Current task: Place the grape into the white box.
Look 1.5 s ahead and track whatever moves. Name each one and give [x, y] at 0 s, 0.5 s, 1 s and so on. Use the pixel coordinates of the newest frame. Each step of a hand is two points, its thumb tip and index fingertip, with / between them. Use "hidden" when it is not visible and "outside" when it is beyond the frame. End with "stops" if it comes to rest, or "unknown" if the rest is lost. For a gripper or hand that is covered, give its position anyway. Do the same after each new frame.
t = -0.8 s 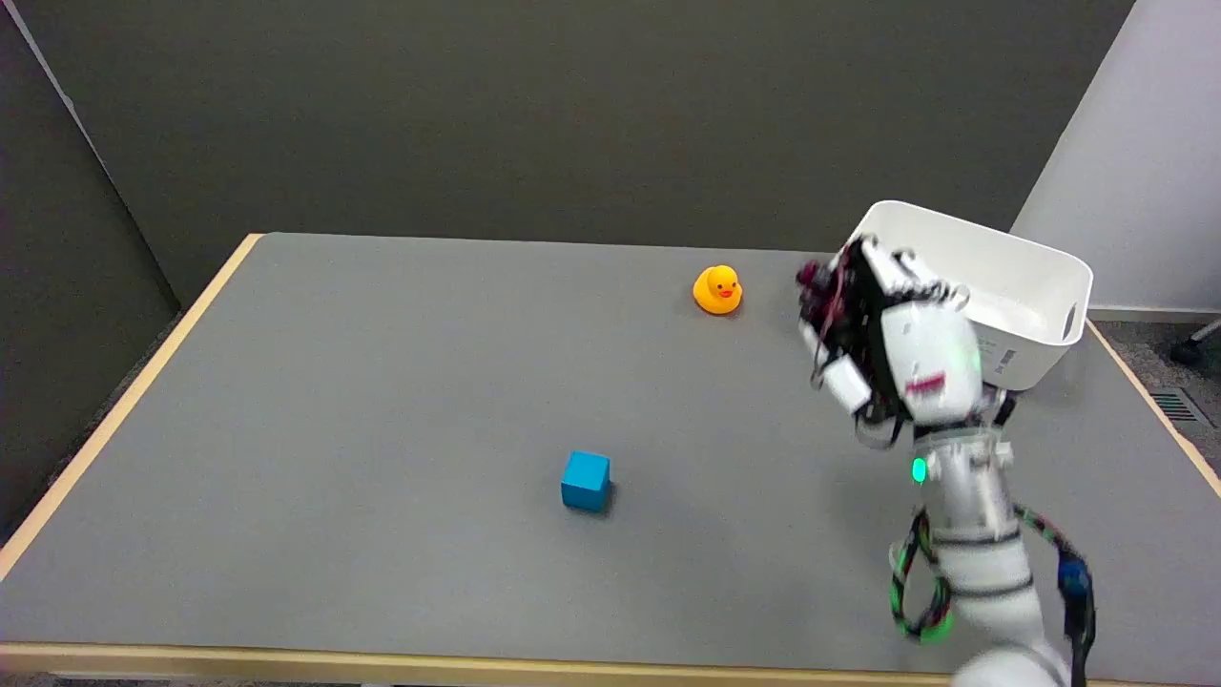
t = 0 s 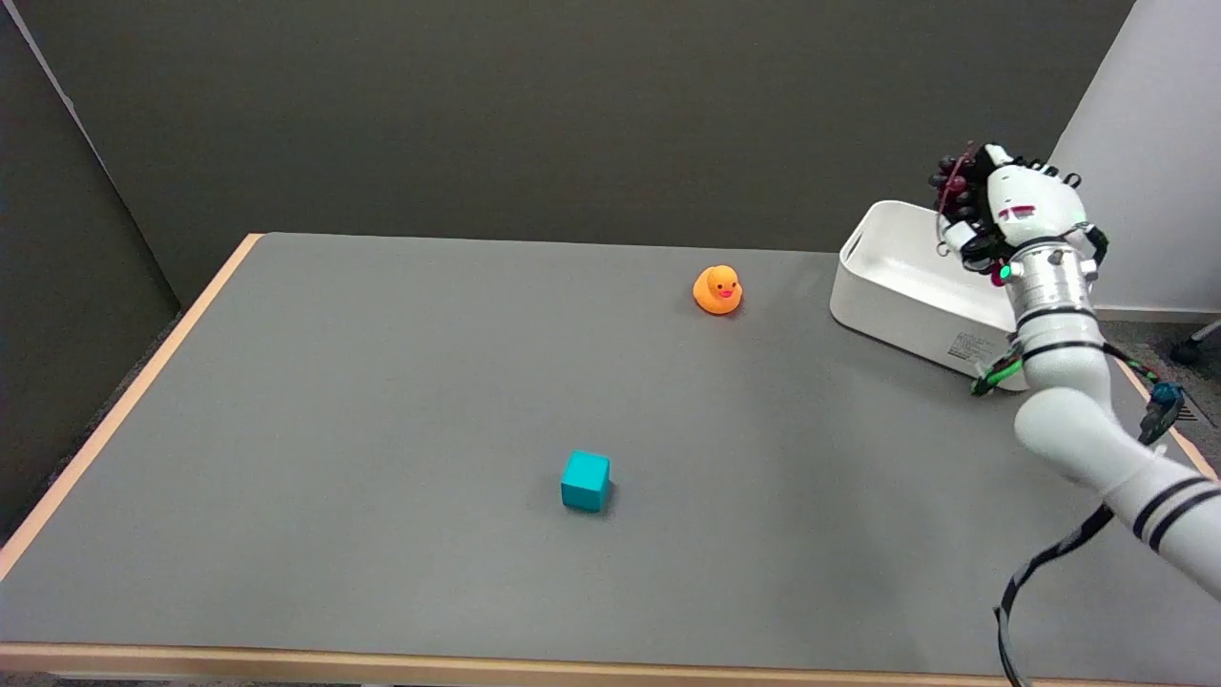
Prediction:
purple grape bunch: [969, 212] [943, 242] [887, 277] [887, 277]
white robot hand: [948, 219]/[950, 168] [934, 226]/[965, 173] [892, 224]/[968, 155] [887, 214]/[967, 145]

